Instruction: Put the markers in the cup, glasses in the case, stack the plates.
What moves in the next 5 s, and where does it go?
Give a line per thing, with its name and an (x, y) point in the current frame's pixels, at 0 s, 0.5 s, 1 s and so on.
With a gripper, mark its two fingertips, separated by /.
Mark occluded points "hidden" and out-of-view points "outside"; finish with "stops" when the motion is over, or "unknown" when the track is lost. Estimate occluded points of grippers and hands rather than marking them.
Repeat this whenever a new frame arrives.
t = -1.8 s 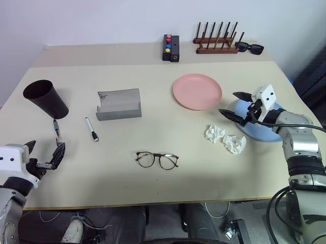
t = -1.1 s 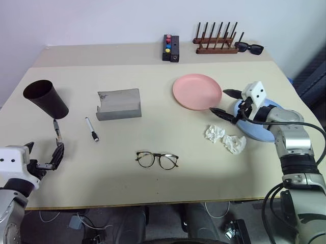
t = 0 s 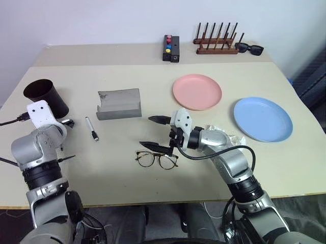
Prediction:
grey pen: (58, 135) hidden (56, 139) (33, 85) (18, 69) (11, 68) (12, 69) (13, 69) (14, 70) hidden hidden
left gripper: (42, 128)/(70, 122) (43, 137)/(61, 131) (50, 133)/(57, 131) (25, 80)/(33, 78) (10, 62)/(17, 60) (4, 60)/(9, 59) (6, 61)/(11, 61) (10, 66)/(15, 65) (16, 71)/(27, 70) (30, 80)/(51, 79) (44, 88)/(75, 87)
right gripper: (148, 118)/(139, 142) (148, 117)/(138, 141) (146, 109)/(135, 133) (138, 103)/(126, 127) (133, 97)/(119, 121) (130, 93)/(116, 117) (131, 94)/(116, 118) (131, 95)/(117, 118) (134, 96)/(121, 119) (139, 97)/(128, 121) (145, 98)/(136, 124)

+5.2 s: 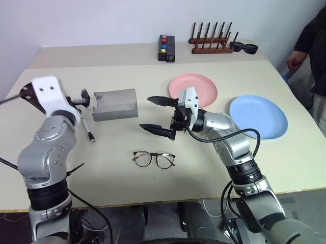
white marker with black cap: (88, 131) (88, 131) hidden hidden hidden (8, 65) (11, 78) hidden hidden (44, 98) (44, 98)
left gripper: (50, 91)/(85, 90) (65, 121)/(89, 115) (77, 129)/(90, 124) (69, 117)/(74, 115) (32, 82)/(36, 80) (5, 60)/(9, 59) (9, 77)/(14, 76) (0, 75)/(18, 69) (65, 83)/(91, 90) (103, 106)/(117, 119) (118, 116)/(122, 118)
right gripper: (147, 99)/(139, 125) (148, 106)/(142, 132) (148, 111)/(143, 137) (144, 110)/(138, 135) (137, 101)/(127, 126) (132, 95)/(119, 119) (133, 95)/(120, 119) (133, 95)/(120, 119) (144, 97)/(132, 119) (150, 104)/(140, 129) (161, 107)/(149, 131)

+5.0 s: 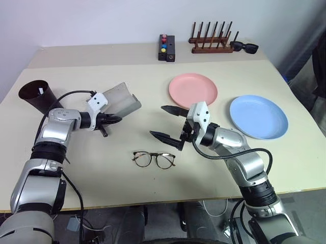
white marker with black cap: (44, 98) (44, 98) (44, 98) (46, 98) (47, 97) (48, 97) stops
grey glasses case: (117, 104) (150, 125) (148, 125) (149, 125) (150, 125) (150, 125) (151, 125) (152, 125) (152, 126) (150, 129) (148, 132)
tortoiseshell eyeglasses: (154, 160) (154, 160) (154, 160) (155, 160) (155, 160) (156, 160) (156, 160) (153, 136) (151, 125) (150, 132) (150, 138)
left gripper: (118, 116)/(122, 118) (142, 135)/(148, 142) (143, 132)/(145, 143) (145, 127)/(146, 148) (154, 142)/(153, 161) (156, 151)/(155, 163) (157, 160)/(158, 164) (155, 135)/(156, 139) (153, 120)/(155, 126) (154, 107)/(156, 121) (149, 95)/(152, 108)
right gripper: (161, 107)/(149, 131) (172, 108)/(160, 132) (173, 110)/(162, 134) (190, 130)/(181, 154) (193, 130)/(184, 153) (193, 129)/(184, 153) (193, 128)/(183, 152) (192, 126)/(182, 149) stops

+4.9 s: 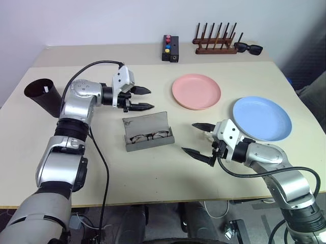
grey glasses case: (148, 132) (148, 136) (149, 138) (151, 142) (152, 144) (152, 147) stops
pink plate: (196, 91) (197, 91) (198, 91) (197, 91) (197, 91) (196, 91) (213, 89) (243, 84) (258, 105) (264, 117) (264, 117)
left gripper: (151, 92)/(154, 106) (142, 108)/(144, 116) (138, 120)/(138, 125) (141, 123)/(142, 129) (142, 121)/(144, 127) (142, 119)/(145, 125) (148, 124)/(151, 130) (155, 127)/(158, 134) (162, 132)/(165, 140) stops
right gripper: (192, 125)/(181, 147) (191, 125)/(181, 148) (191, 125)/(181, 148) (192, 121)/(182, 144) (195, 111)/(185, 132) (199, 102)/(188, 121) (214, 101)/(206, 114) (239, 105)/(235, 109) (256, 111)/(246, 128) (237, 119)/(224, 140) (221, 122)/(210, 136)

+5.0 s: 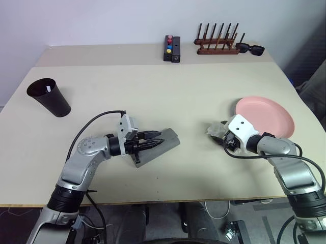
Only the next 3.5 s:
small crumpled white tissue: (216, 131) (226, 113) hidden hidden (265, 117) hidden hidden (265, 117)
larger crumpled white tissue: (234, 143) (233, 143) (233, 143) (233, 141) (232, 140) (243, 124) (250, 113) (248, 114)
left gripper: (161, 133)/(165, 140) (164, 132)/(167, 139) (169, 131)/(171, 138) (170, 130)/(173, 137) (172, 129)/(175, 136) (168, 132)/(170, 139) (150, 131)/(153, 138) (96, 120)/(102, 125)
right gripper: (221, 122)/(210, 136) (228, 109)/(224, 112) (258, 110)/(251, 111) (248, 121)/(242, 124) (237, 133)/(233, 136) (246, 119)/(238, 123) (253, 95)/(237, 109) (224, 101)/(212, 117)

